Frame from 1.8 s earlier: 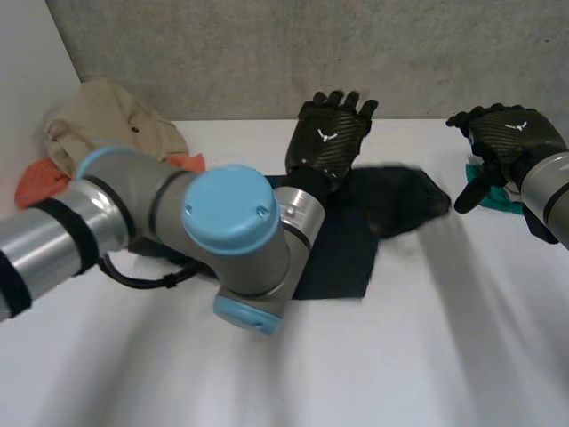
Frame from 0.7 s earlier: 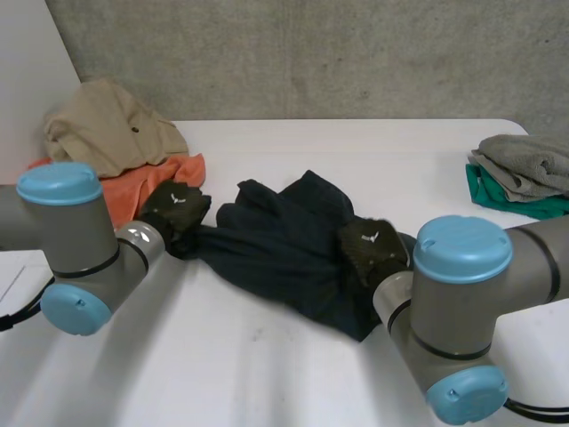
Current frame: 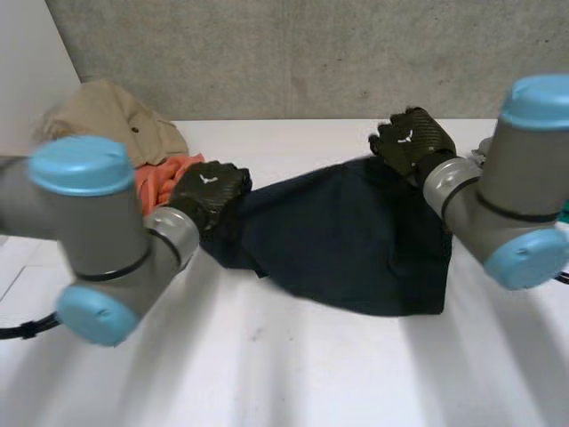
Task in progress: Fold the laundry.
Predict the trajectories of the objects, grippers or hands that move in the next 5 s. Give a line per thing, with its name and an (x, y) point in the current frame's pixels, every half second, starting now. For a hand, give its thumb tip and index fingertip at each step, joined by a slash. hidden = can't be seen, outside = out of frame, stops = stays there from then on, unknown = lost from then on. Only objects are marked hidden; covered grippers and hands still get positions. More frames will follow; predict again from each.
dark navy shorts: (338, 236) (346, 239) (351, 237) (354, 234) (347, 206) (346, 208) (324, 117) (320, 204) (320, 274) (319, 286) (316, 286)
left robot hand: (229, 227)/(247, 187) (215, 276)/(235, 219) (215, 273)/(234, 220) (221, 249)/(238, 209) (202, 186)/(218, 148) (206, 163)/(219, 127) (191, 81)/(199, 44) (187, 243)/(212, 195) (183, 315)/(223, 250) (224, 254)/(258, 199) (225, 229)/(245, 195)
right robot hand: (391, 178)/(373, 145) (411, 298)/(387, 232) (418, 318)/(395, 255) (420, 300)/(399, 254) (466, 222)/(444, 182) (473, 141)/(450, 106) (449, 79)/(431, 44) (435, 250)/(405, 211) (464, 344)/(420, 299) (455, 337)/(411, 291) (449, 332)/(406, 285)

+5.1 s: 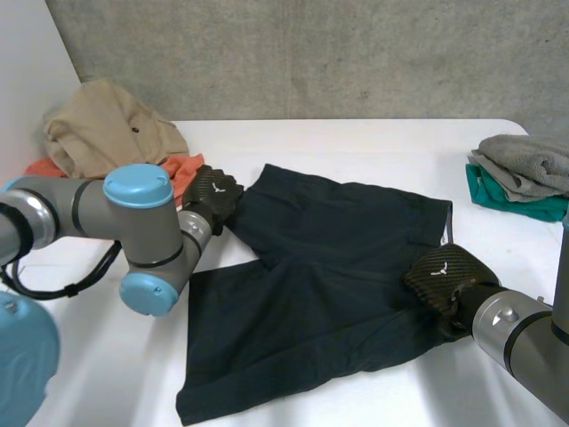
dark navy shorts: (316, 286) (313, 284) (312, 283) (320, 276) (335, 265) (331, 248) (326, 235) (321, 241) (315, 247) (313, 250) (312, 251)
left robot hand: (222, 227)/(240, 197) (207, 316)/(235, 262) (199, 389)/(232, 323) (207, 367)/(234, 318) (244, 257)/(265, 212) (243, 252)/(264, 184) (242, 244)/(263, 158) (236, 227)/(258, 138) (231, 210)/(252, 118) (248, 230)/(267, 148) (269, 264)/(290, 193)
right robot hand: (449, 332)/(406, 285) (448, 321)/(406, 275) (447, 314)/(407, 267) (463, 327)/(423, 277) (457, 270)/(431, 228) (450, 284)/(427, 226) (438, 290)/(416, 218) (406, 259)/(372, 185) (373, 228)/(329, 153) (355, 232)/(318, 158) (365, 252)/(343, 181)

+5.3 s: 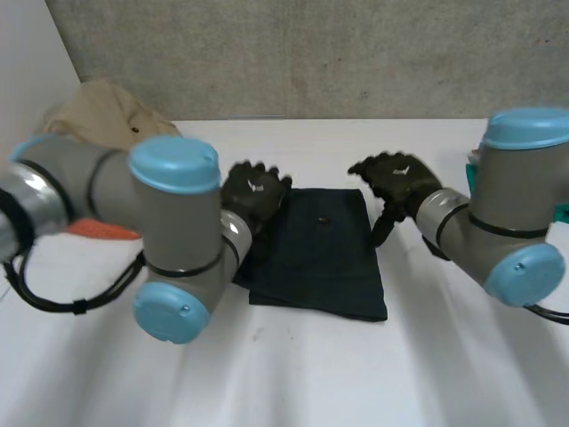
dark navy shorts: (309, 253) (304, 250) (304, 248) (305, 249) (304, 244) (387, 149) (484, 129) (530, 145) (533, 153) stops
left robot hand: (262, 256)/(288, 181) (275, 246)/(317, 152) (276, 245)/(317, 151) (276, 249)/(317, 157) (276, 248)/(317, 156) (281, 237)/(323, 142) (287, 237)/(329, 140) (291, 241)/(333, 144) (246, 180)/(273, 70) (138, 177)/(156, 91) (100, 209)/(119, 158)
right robot hand: (375, 242)/(349, 171) (330, 326)/(302, 249) (334, 299)/(303, 234) (329, 320)/(297, 249) (325, 294)/(298, 236) (410, 163)/(387, 118) (514, 143)/(501, 101) outside outside (373, 278)/(333, 196) (376, 283)/(334, 201)

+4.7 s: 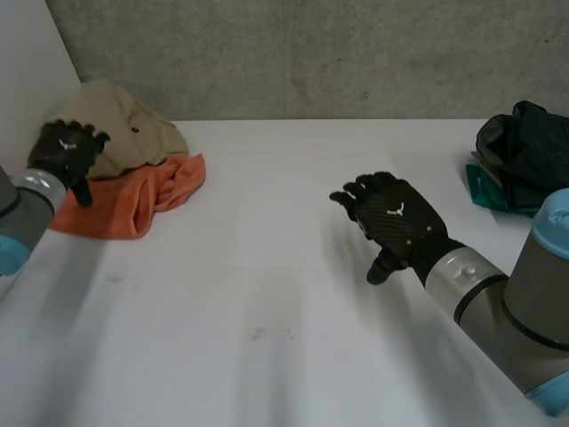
orange towel: (108, 195) (109, 194) (110, 194) (111, 195) (112, 193) (118, 191) (211, 207) (297, 245) (314, 262) stops
tan shorts: (110, 133) (110, 133) (110, 133) (110, 133) (110, 133) (110, 134) (136, 154) (154, 169) (152, 169) (140, 172) (128, 176)
left robot hand: (85, 202)/(107, 137) (109, 214)/(127, 171) (166, 178)/(183, 151) (145, 201)/(169, 158) (113, 238)/(136, 191) (128, 215)/(144, 182) (254, 184)/(269, 157) (243, 179)/(264, 123) (157, 181)/(170, 124) (133, 173)/(138, 126) (181, 213)/(200, 149)
right robot hand: (373, 278)/(333, 196) (378, 285)/(336, 205) (412, 257)/(378, 175) (431, 243)/(404, 160) (429, 254)/(401, 172) (430, 258)/(402, 177) (437, 254)/(411, 174) (419, 262)/(385, 180) (384, 294)/(339, 218) (364, 315)/(316, 242) (387, 305)/(341, 234)

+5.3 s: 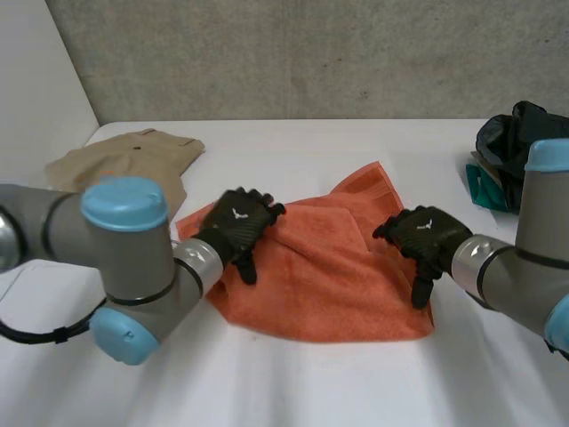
orange towel: (314, 262) (297, 252) (286, 263) (284, 267) (268, 256) (230, 222) (260, 237) (302, 263) (321, 285) (328, 276) (323, 178)
left robot hand: (250, 280)/(283, 209) (214, 267)/(241, 212) (204, 259)/(242, 187) (223, 255)/(257, 200) (223, 214)/(257, 162) (201, 149)/(230, 95) (194, 184)/(214, 142) (195, 237)/(208, 206) (213, 268)/(230, 227) (201, 249)/(224, 209) (170, 155)/(187, 116)
right robot hand: (418, 303)/(375, 235) (414, 284)/(381, 221) (414, 280)/(380, 216) (415, 281)/(378, 213) (412, 280)/(375, 207) (345, 285)/(310, 213) (396, 246)/(361, 193) (456, 217)/(422, 183) (435, 261)/(402, 229) (462, 253)/(429, 221) (478, 179)/(450, 147)

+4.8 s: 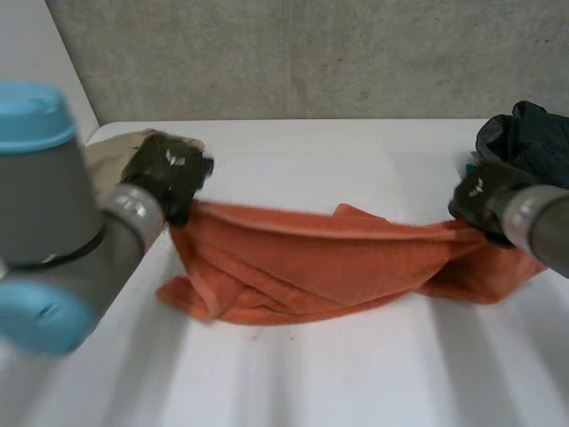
orange towel: (333, 262) (307, 52) (314, 121) (320, 190) (324, 227) (320, 214) (318, 221) (310, 212) (311, 220) (319, 237) (327, 273)
left robot hand: (182, 220)/(205, 178) (151, 58)/(158, 22) (148, 120)/(156, 82) (144, 182)/(153, 142) (132, 215)/(142, 172) (102, 194)/(113, 154) (142, 182)/(154, 149) (142, 203)/(153, 166) (130, 233)/(143, 193) (108, 267)/(128, 227) (89, 334)/(120, 289)
right robot hand: (489, 238)/(456, 212) (462, 89)/(442, 49) (451, 172)/(432, 128) (440, 255)/(421, 208) (443, 291)/(425, 246) (524, 219)/(491, 181) (480, 180)/(459, 148) (446, 229)/(427, 200) (461, 261)/(439, 232) (510, 281)/(481, 250) (556, 316)/(524, 289)

